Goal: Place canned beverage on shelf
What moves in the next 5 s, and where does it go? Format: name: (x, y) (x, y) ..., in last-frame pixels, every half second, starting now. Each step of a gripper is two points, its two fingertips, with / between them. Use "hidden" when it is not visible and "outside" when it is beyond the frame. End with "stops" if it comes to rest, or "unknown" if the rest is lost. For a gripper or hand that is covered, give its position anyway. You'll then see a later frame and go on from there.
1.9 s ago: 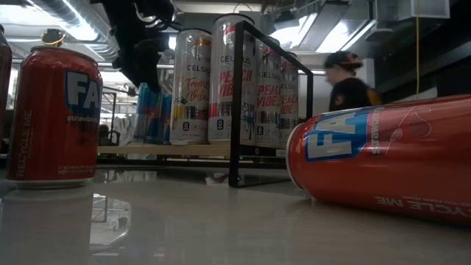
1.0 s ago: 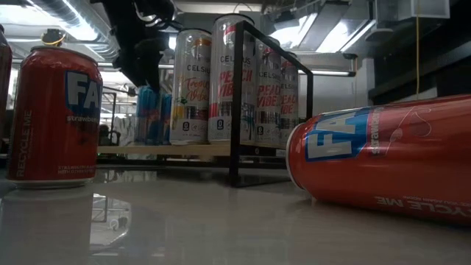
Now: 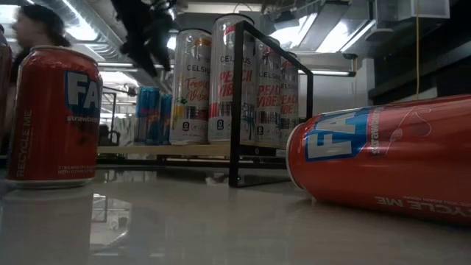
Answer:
robot's left gripper: (157, 76)/(169, 72) (161, 57)/(176, 43) (137, 88)/(147, 83) (139, 112)/(145, 110) (142, 112)/(143, 111) (140, 111)/(140, 111) (141, 112)/(141, 112) (140, 90)/(140, 90) (89, 59)/(89, 59) (82, 73)/(87, 64) (76, 84)/(88, 63)

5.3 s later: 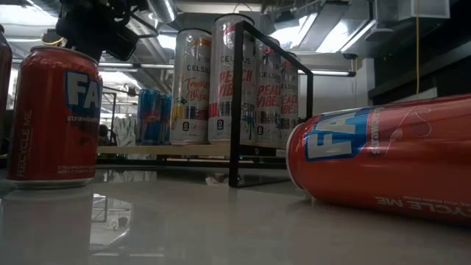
robot's left gripper: (80, 89)/(93, 67) (89, 97)/(103, 79) (93, 100)/(108, 84) (90, 98)/(109, 73) (102, 83)/(123, 49) (123, 44)/(142, 5) (88, 68)/(103, 34) (75, 65)/(91, 30) (67, 76)/(75, 41) (62, 103)/(66, 84) (68, 111)/(75, 98)

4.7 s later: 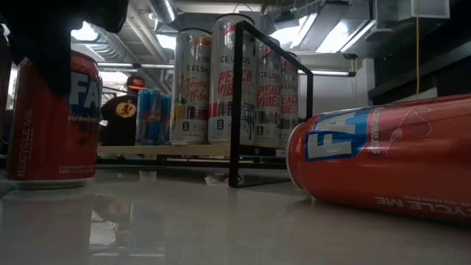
red strawberry Fanta can: (55, 118) (61, 118) (63, 107) (102, 53) (140, 68) (151, 80) (155, 92) (155, 108) stops
robot's left gripper: (61, 110)/(64, 95) (71, 110)/(78, 99) (75, 98)/(80, 85) (109, 55)/(111, 29) (146, 66)/(143, 53) (155, 76)/(152, 68) (161, 95)/(154, 88) (163, 105)/(153, 97) (165, 105)/(155, 97) (165, 106)/(155, 99) (165, 106)/(161, 98)
robot's right gripper: outside outside/(332, 25) (358, 48)/(347, 82) (365, 68)/(353, 98) stops

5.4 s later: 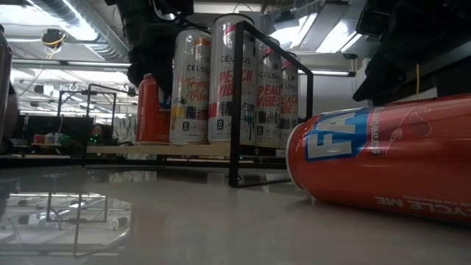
red strawberry Fanta can: (157, 110) (157, 110) (156, 110) (155, 110) (166, 110) (177, 110) (169, 110) (159, 111) stops
robot's left gripper: (158, 107)/(170, 96) (158, 107)/(169, 94) (143, 109)/(168, 98) (135, 109)/(165, 99) (142, 108)/(164, 99) (172, 105)/(188, 94) (161, 109)/(172, 97) (152, 110)/(158, 101) stops

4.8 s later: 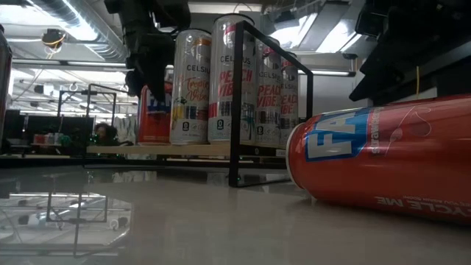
red strawberry Fanta can: (158, 112) (158, 112) (158, 112) (158, 112) (158, 112) (161, 112) (170, 112) (176, 112) hidden hidden hidden
robot's left gripper: (152, 111)/(160, 102) (156, 103)/(164, 92) (157, 86)/(166, 69) (150, 77)/(160, 58) (140, 83)/(158, 70) (104, 88)/(128, 84) (119, 103)/(142, 102) (138, 105)/(162, 100) (144, 103)/(169, 96) (150, 101)/(174, 92) (133, 100)/(156, 91)

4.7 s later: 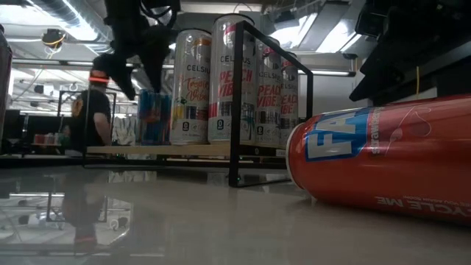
robot's left gripper: (134, 100)/(157, 92) (142, 102)/(166, 93) (166, 104)/(190, 94) (169, 106)/(192, 96) (164, 105)/(188, 95) (129, 62)/(150, 31) (38, 8)/outside outside outside outside outside

